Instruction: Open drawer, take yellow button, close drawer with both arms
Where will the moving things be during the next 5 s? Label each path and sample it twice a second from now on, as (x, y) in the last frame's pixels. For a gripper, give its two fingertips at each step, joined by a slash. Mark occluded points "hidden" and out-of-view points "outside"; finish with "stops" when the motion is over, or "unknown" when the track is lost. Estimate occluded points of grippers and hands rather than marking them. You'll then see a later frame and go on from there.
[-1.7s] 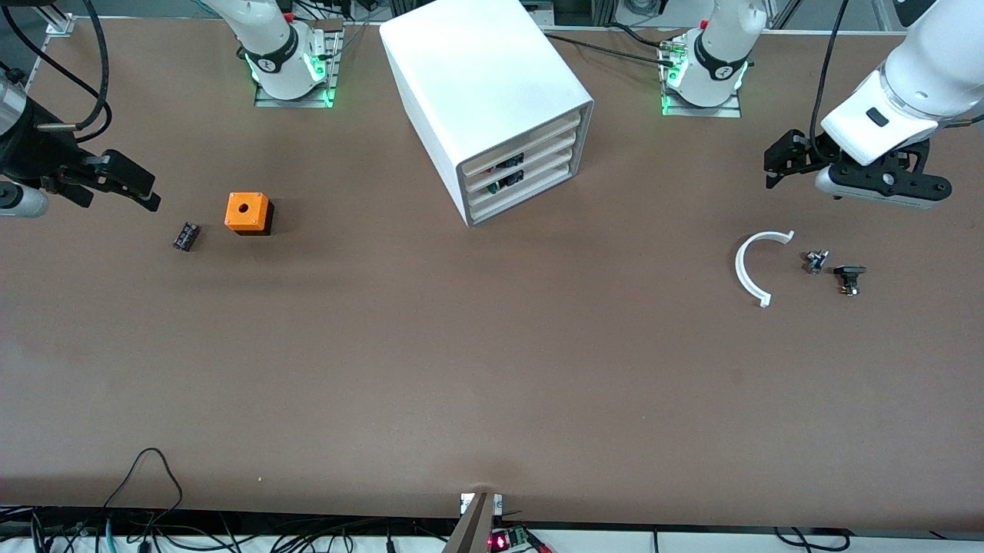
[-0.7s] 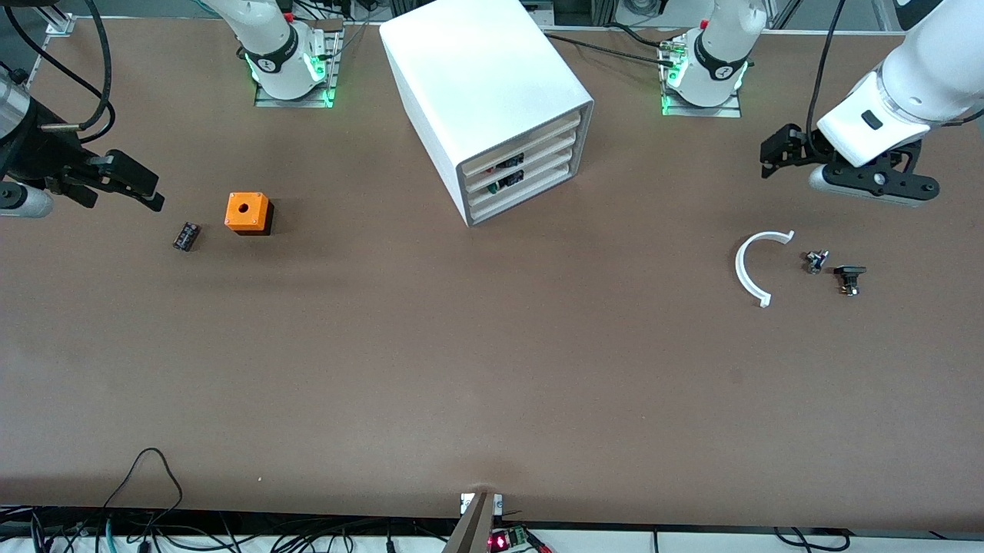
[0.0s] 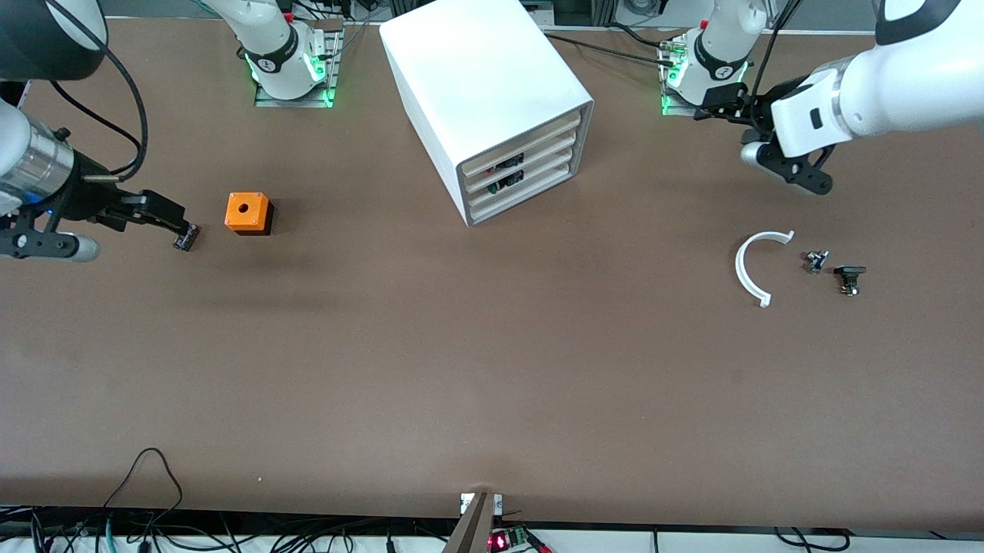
white cabinet drawer: (501, 100) (501, 100) (501, 100) (501, 100) (501, 100) (501, 100) (516, 124) (531, 149) (540, 165) stops
robot's left gripper: (696, 115)/(739, 137) (639, 126)/(662, 155) (589, 145)/(598, 166) (568, 136)/(572, 155) (537, 129)/(542, 148) (537, 133)/(538, 138) (548, 144)/(549, 148) (572, 180)/(572, 184) (586, 198)/(587, 202) (596, 197)/(602, 219) (621, 187)/(635, 218)
robot's right gripper: (126, 226)/(183, 230) (153, 242)/(207, 246) (194, 257)/(242, 264) (247, 257)/(294, 269) (284, 258)/(329, 279) (322, 255)/(365, 281) (354, 238)/(395, 269) (400, 223)/(439, 257) (465, 208)/(498, 245) (522, 193)/(550, 231) (551, 185)/(575, 221)

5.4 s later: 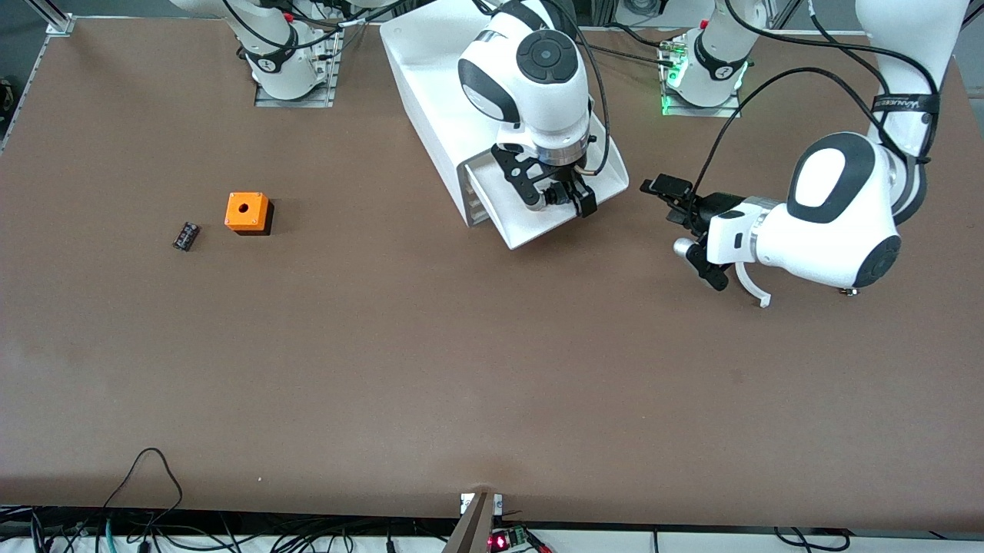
white cabinet drawer: (543, 170) (543, 170) (543, 170) (543, 170) (543, 170) (543, 170) (543, 170) (538, 162) (527, 144) (513, 120) (503, 103)
yellow button with black body: (558, 195) (558, 195) (553, 188) (515, 203) (400, 258) (314, 301) (266, 329) (243, 344) (248, 344) stops
robot's left gripper: (643, 186)/(667, 213) (647, 185)/(676, 208) (671, 200)/(713, 223) (719, 225)/(771, 247) (693, 243)/(749, 249) (621, 263)/(670, 251) (576, 256)/(618, 238) (549, 232)/(590, 214) (533, 212)/(575, 196) (520, 191)/(562, 178) (510, 175)/(551, 162)
robot's right gripper: (555, 175)/(581, 211) (550, 173)/(573, 205) (552, 180)/(563, 195) (527, 183)/(543, 197) (400, 239)/(421, 250) (275, 293)/(296, 298) (247, 325)/(267, 326) (233, 335)/(251, 335) (243, 336)/(260, 335) (219, 343)/(254, 341) (158, 315)/(209, 313)

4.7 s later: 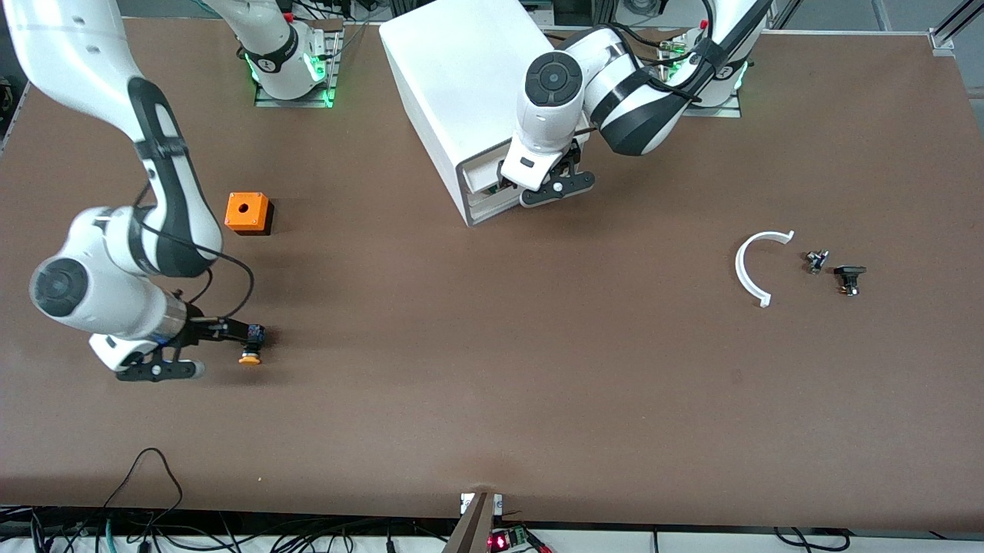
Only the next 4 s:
robot's left gripper: (515, 184)/(557, 171) (507, 171)/(548, 158) (506, 167)/(546, 154) (506, 168)/(547, 155) (548, 198)/(593, 187) (619, 217)/(670, 214) (679, 217)/(735, 222) (770, 220)/(828, 230) (784, 202)/(841, 211)
robot's right gripper: (198, 340)/(242, 338) (140, 298)/(194, 298) (114, 240)/(172, 244) (108, 206)/(168, 209) (72, 176)/(134, 183) (75, 192)/(138, 198) stops

